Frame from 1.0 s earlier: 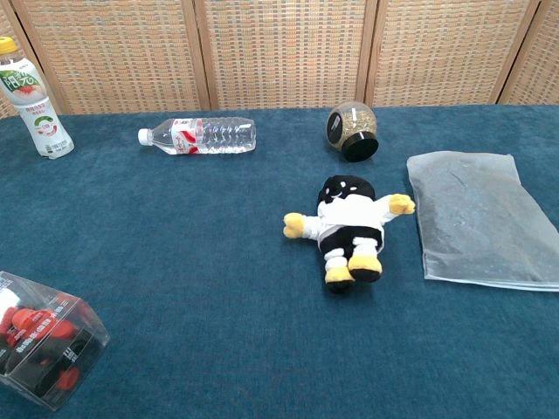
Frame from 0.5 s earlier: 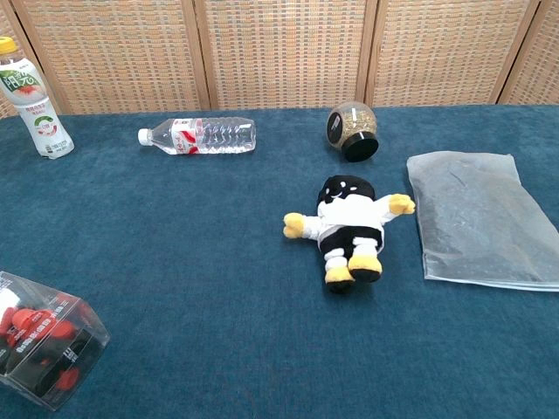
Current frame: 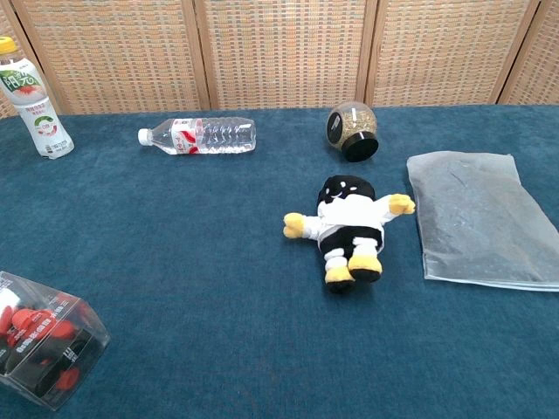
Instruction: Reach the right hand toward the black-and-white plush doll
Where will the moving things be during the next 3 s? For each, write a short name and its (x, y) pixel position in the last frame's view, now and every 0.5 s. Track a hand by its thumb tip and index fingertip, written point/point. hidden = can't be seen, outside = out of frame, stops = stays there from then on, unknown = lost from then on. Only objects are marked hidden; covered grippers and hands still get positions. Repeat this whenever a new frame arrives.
robot hand: outside (557, 185)/(538, 135) (451, 201)/(432, 156) (399, 206)/(385, 168) (392, 210)/(382, 177) (393, 215)/(384, 192) (395, 208)/(391, 196)

